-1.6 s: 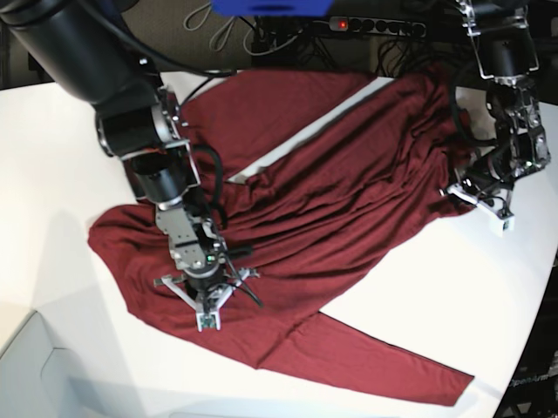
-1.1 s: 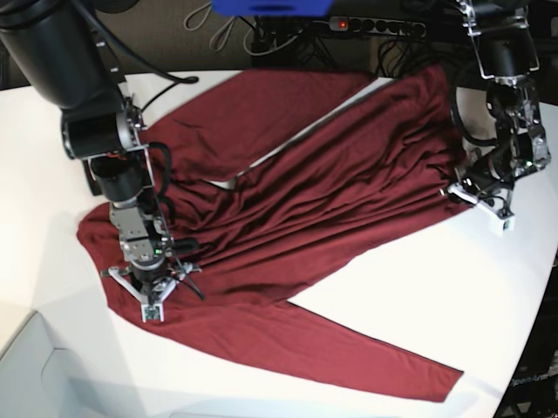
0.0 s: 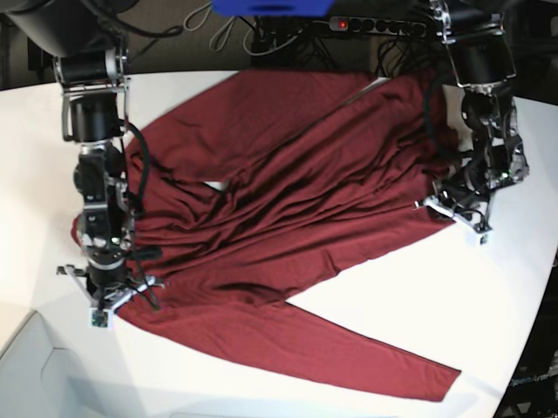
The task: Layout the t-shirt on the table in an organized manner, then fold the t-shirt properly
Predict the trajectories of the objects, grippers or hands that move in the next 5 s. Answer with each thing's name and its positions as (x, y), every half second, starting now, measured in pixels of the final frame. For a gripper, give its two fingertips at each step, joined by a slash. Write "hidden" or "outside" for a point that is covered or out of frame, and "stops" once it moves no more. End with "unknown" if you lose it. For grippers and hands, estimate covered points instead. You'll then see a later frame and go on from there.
dark red long-sleeved t-shirt: (281, 216) (285, 219) (288, 222) (288, 222) (289, 223) (295, 226) (296, 226) (296, 227) (295, 231) (288, 238) (287, 237)
robot's left gripper: (432, 216)/(429, 217) (437, 262)/(434, 262) (453, 328)/(449, 328) (413, 258)/(409, 258) (422, 245)/(419, 245) (446, 279)/(442, 279) (443, 313)/(440, 313) (407, 188)/(403, 187) (414, 167)/(411, 167) (456, 171)/(453, 170) (462, 178)/(458, 177)
robot's right gripper: (117, 315)/(116, 315) (82, 295)/(81, 294) (45, 265)/(44, 265) (49, 267)/(48, 267) (60, 266)/(59, 266) (63, 263)/(62, 262) (96, 283)/(95, 282) (127, 314)/(126, 314) (171, 296)/(170, 296) (128, 293)/(127, 293) (130, 303)/(129, 303)

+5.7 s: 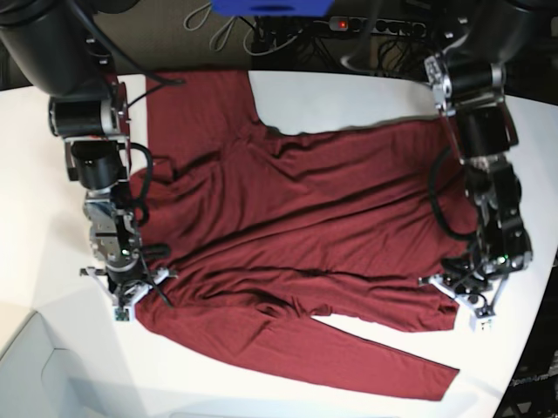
robot's left gripper: (450, 292)/(446, 293) (418, 287)/(415, 287) (471, 272)/(468, 272) (470, 306)/(466, 307) (484, 251)/(481, 251) (470, 225)/(467, 226) (475, 250)/(472, 251) (466, 260)/(463, 260) (485, 282)/(482, 282) (494, 252)/(490, 252) (464, 224)/(460, 224)
robot's right gripper: (136, 304)/(135, 304) (141, 289)/(140, 289) (138, 290)/(137, 290) (137, 314)/(136, 314) (142, 287)/(141, 287) (156, 256)/(155, 256) (145, 277)/(144, 277) (139, 291)/(138, 291) (103, 284)/(102, 284) (115, 184)/(105, 182) (142, 106)/(121, 102)

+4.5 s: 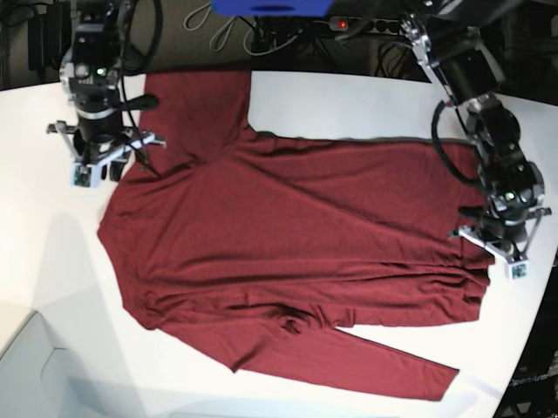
dark red long-sleeved t-shirt: (290, 241) (290, 241) (290, 241) (291, 242) (293, 244) (296, 248) (298, 251) stops
robot's left gripper: (494, 252)/(490, 252) (464, 224)/(460, 224) (468, 227)/(464, 227) (472, 219)/(468, 220) (476, 226)/(472, 227) (472, 218)/(468, 218) (463, 199)/(459, 199) (462, 196)/(458, 196) (466, 203)/(462, 203) (466, 209)/(462, 209) (504, 192)/(500, 193)
robot's right gripper: (115, 184)/(105, 182) (142, 106)/(121, 102) (161, 93)/(139, 89) (172, 88)/(151, 85) (183, 98)/(181, 98) (190, 173)/(188, 172) (224, 251)/(222, 252) (223, 258)/(197, 259) (213, 137)/(186, 139) (217, 93)/(191, 95) (233, 104)/(231, 104)

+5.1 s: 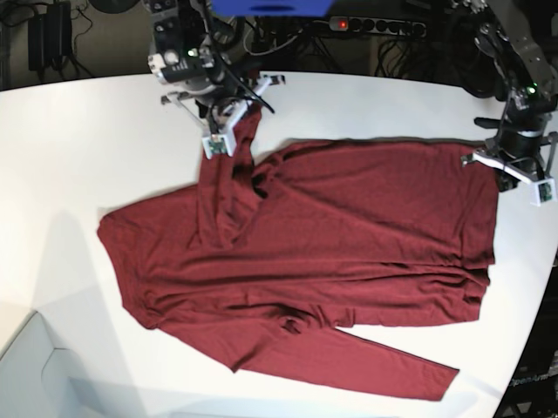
robot's left gripper: (504, 189)/(500, 190) (495, 145)/(491, 145) (462, 110)/(459, 110) (400, 100)/(376, 104) (390, 126)/(358, 134) (355, 121)/(354, 121) (441, 139)/(439, 139) (510, 195)/(509, 196) (529, 250)/(528, 250) (536, 277)/(535, 277) (524, 251)/(523, 251)
robot's right gripper: (247, 119)/(245, 120) (367, 187)/(365, 188) (404, 193)/(402, 194) (409, 196)/(393, 204) (400, 199)/(381, 209) (377, 217)/(357, 228) (279, 250)/(259, 254) (230, 240)/(212, 240) (233, 212)/(215, 213) (260, 213)/(231, 218) (249, 215)/(226, 217)

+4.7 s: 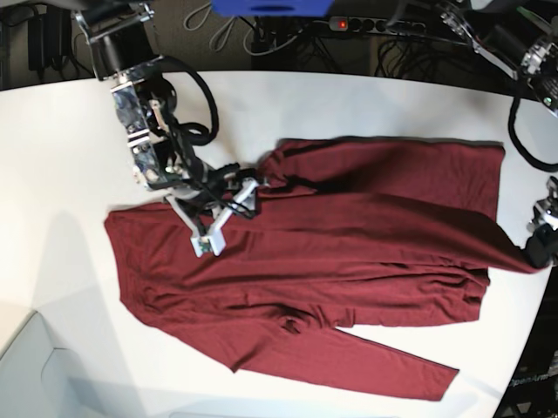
dark red long-sleeved t-shirt: (311, 259) (311, 259) (311, 259) (311, 259) (311, 259) (304, 257) (300, 254) (300, 253) (293, 249) stops
robot's left gripper: (532, 266)/(531, 266) (522, 245)/(521, 246) (517, 221)/(515, 221) (517, 222)/(515, 223) (516, 222)/(515, 223) (514, 212)/(513, 213) (496, 145)/(495, 145) (500, 134)/(499, 135) stops
robot's right gripper: (257, 214)/(228, 217) (237, 216)/(236, 216) (211, 234)/(211, 235) (216, 230)/(194, 231) (213, 224)/(211, 224) (176, 231)/(173, 231) (176, 221)/(174, 221) (177, 211)/(175, 211) (167, 209)/(151, 207) (213, 204)/(187, 206) (226, 196)/(202, 199)

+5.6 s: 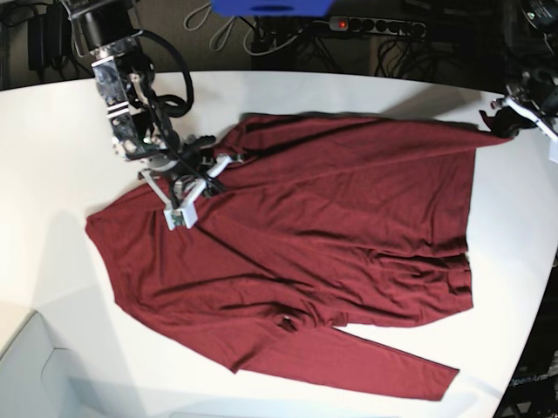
dark red long-sleeved t-shirt: (295, 247) (294, 246) (293, 245) (294, 244) (294, 244) (294, 244) (292, 243) (289, 240) (287, 236) stops
robot's left gripper: (499, 135)/(498, 135) (499, 136)/(498, 136) (497, 135)/(496, 135) (492, 132)/(491, 132) (492, 132)/(490, 132) (492, 132)/(490, 132) (487, 131)/(486, 131) (450, 128)/(448, 128) (444, 127)/(443, 127) (437, 119)/(436, 119) (439, 92)/(438, 92)
robot's right gripper: (217, 195)/(215, 195) (181, 206)/(179, 206) (157, 160)/(155, 160) (200, 165)/(181, 168) (209, 168)/(182, 169) (196, 170)/(195, 170) (184, 173)/(182, 173) (156, 139)/(155, 139) (137, 122)/(136, 122) (160, 140)/(159, 140) (170, 141)/(169, 141)

